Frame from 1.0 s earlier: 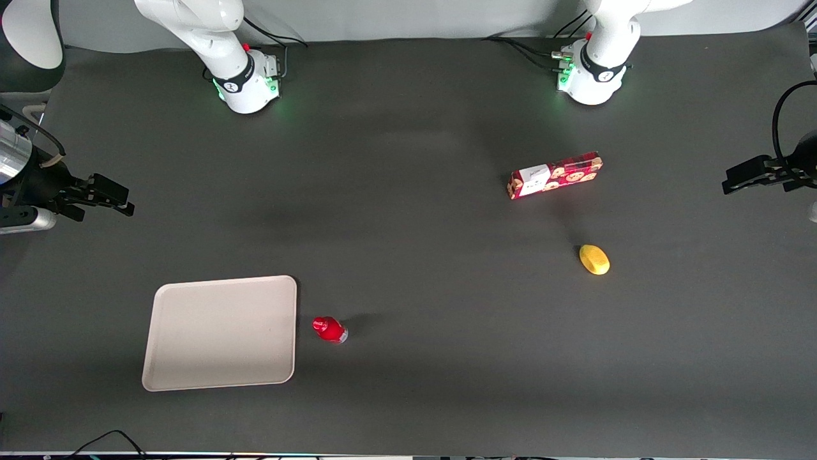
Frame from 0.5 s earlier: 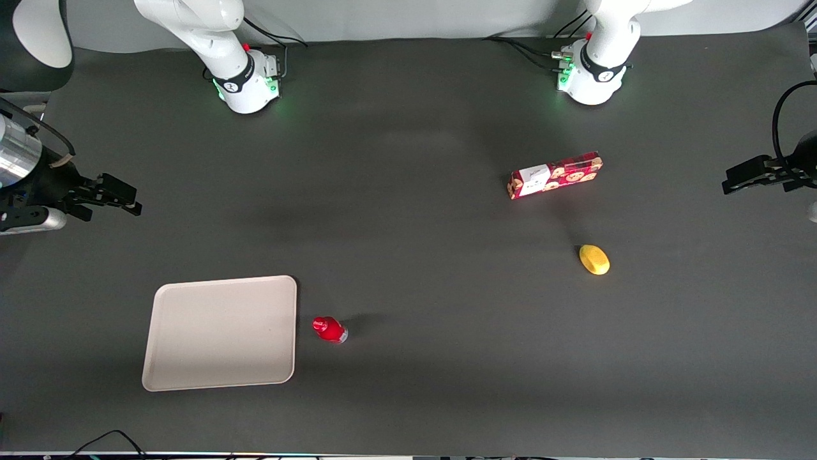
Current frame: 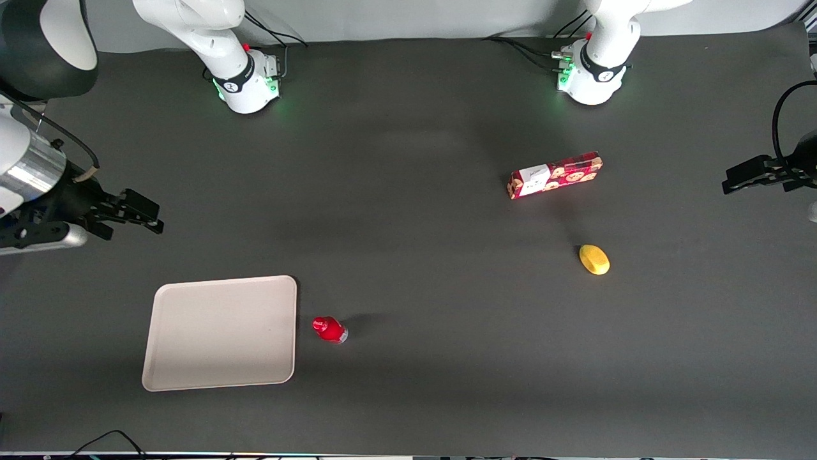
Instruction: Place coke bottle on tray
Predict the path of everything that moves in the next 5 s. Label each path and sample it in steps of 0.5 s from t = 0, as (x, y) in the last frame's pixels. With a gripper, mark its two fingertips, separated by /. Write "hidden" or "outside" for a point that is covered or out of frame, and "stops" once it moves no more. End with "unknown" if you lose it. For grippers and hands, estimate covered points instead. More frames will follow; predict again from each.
red coke bottle: (331, 330) (331, 330) (331, 330) (331, 330) (331, 330) (331, 331) (332, 332) (308, 319) (212, 287) (126, 276) (128, 303)
gripper: (116, 237)/(163, 231) (214, 284)/(262, 277) (269, 325)/(313, 319) (296, 332)/(337, 326) (301, 334)/(341, 329) (304, 331)/(341, 326) (319, 328)/(332, 327) (307, 318)/(321, 318) (191, 272)/(208, 275) (48, 261)/(68, 261) (47, 311)/(63, 310)

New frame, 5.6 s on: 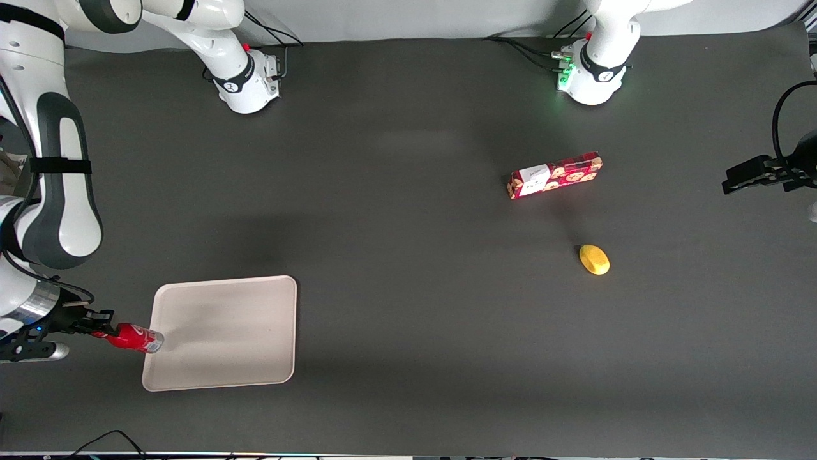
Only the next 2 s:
red coke bottle: (130, 337) (137, 337) (144, 336) stops
gripper: (105, 334)/(118, 334) (117, 334)/(130, 334) (123, 334)/(136, 333) (110, 336)/(143, 334) (70, 317)/(113, 313)

